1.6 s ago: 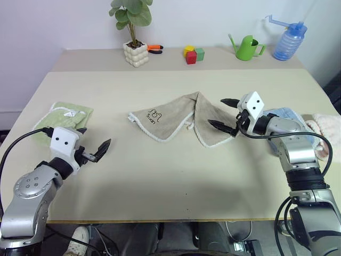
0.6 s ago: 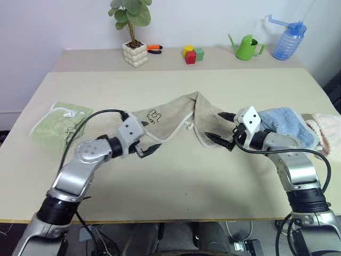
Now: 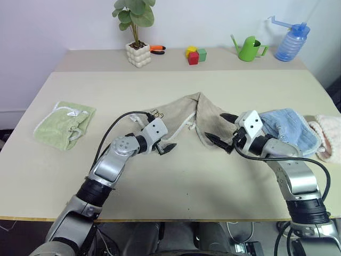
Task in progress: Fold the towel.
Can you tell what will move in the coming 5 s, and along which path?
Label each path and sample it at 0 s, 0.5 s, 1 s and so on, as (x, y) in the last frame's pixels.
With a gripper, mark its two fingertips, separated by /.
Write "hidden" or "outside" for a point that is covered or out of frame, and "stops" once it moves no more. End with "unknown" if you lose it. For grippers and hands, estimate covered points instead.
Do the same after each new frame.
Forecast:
beige towel with white trim: (191, 119) (193, 120) (195, 120) (193, 120) (188, 119) (169, 87) (163, 61) (164, 111) (165, 121) stops
left gripper: (163, 127)/(177, 143) (157, 123)/(165, 131) (152, 119)/(155, 122) (151, 122)/(153, 124) (141, 121)/(144, 123) (99, 73)/(101, 75) (78, 40)/(81, 42) (93, 99)/(97, 101) (103, 110)/(107, 112) (109, 110)/(113, 112) (110, 110)/(114, 112)
right gripper: (220, 115)/(205, 132) (220, 121)/(209, 143) (220, 126)/(212, 150) (213, 124)/(211, 143) (209, 128)/(210, 131) (233, 73)/(232, 76) (246, 42)/(244, 49) (227, 110)/(222, 127) (218, 120)/(210, 143) (213, 116)/(205, 139) (220, 117)/(216, 139)

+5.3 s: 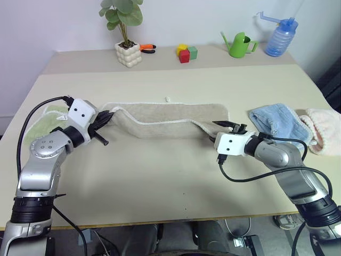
beige towel with white trim: (165, 121) (165, 121) (160, 94) (160, 135) (159, 137) (158, 136) (158, 135) (158, 135) (158, 135) (158, 135) (162, 134)
left gripper: (110, 111)/(114, 113) (110, 114)/(114, 116) (84, 88)/(87, 90) (84, 144)/(87, 146) (87, 138)/(90, 141) (87, 132)/(94, 137) (83, 126)/(98, 134) (80, 118)/(101, 127) (128, 125)/(144, 143) (151, 131)/(164, 153) (151, 133)/(164, 154)
right gripper: (212, 122)/(209, 137) (217, 126)/(218, 130) (235, 84)/(234, 87) (240, 126)/(239, 130) (227, 118)/(226, 122) (224, 110)/(220, 119) (225, 103)/(217, 120) (246, 106)/(229, 121) (233, 136)/(225, 136) (224, 143)/(222, 139) (231, 134)/(229, 131)

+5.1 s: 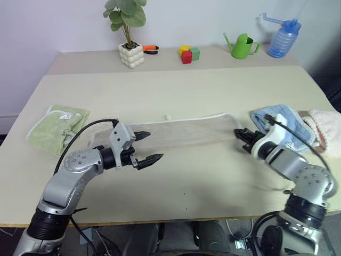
beige towel with white trim: (165, 134) (177, 134) (163, 137) (163, 137) (163, 137) (163, 137) (163, 137) (163, 137) (163, 137) (163, 137) (158, 135)
left gripper: (151, 133)/(164, 154) (152, 132)/(165, 153) (152, 133)/(166, 154) (144, 139)/(158, 156) (133, 145)/(149, 159) (122, 151)/(140, 162) (123, 153)/(136, 159) (124, 154)/(130, 155) (123, 152)/(126, 149) (122, 143)/(124, 140) (113, 140)/(114, 138)
right gripper: (235, 132)/(233, 130) (226, 111)/(225, 114) (184, 138)/(183, 140) (182, 137)/(181, 139) (182, 136)/(180, 138) (181, 135)/(180, 137) (185, 127)/(180, 137) (189, 118)/(181, 136) (190, 112)/(179, 136) (184, 114)/(174, 139) (183, 115)/(173, 140)

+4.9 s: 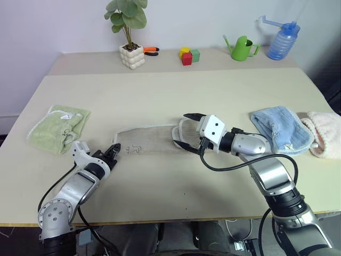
beige towel with white trim: (163, 137) (142, 131) (151, 132) (160, 134) (164, 135) (164, 136) (165, 136) (163, 136) (162, 137) (243, 96) (286, 107)
left gripper: (119, 145)/(120, 143) (87, 119)/(89, 117) (121, 121)/(127, 124) (154, 123)/(164, 131) (154, 115)/(160, 120) (148, 128)/(151, 130) (147, 140)/(149, 141) (125, 126)/(143, 134) (124, 126)/(142, 136) (140, 125)/(156, 136) (151, 127)/(167, 139)
right gripper: (183, 115)/(173, 140) (183, 115)/(173, 140) (191, 116)/(181, 139) (198, 117)/(190, 138) (202, 112)/(198, 121) (186, 127)/(185, 130) (184, 131)/(180, 138) (196, 126)/(180, 137) (172, 139)/(170, 140) (251, 103)/(250, 102) (290, 114)/(290, 111)

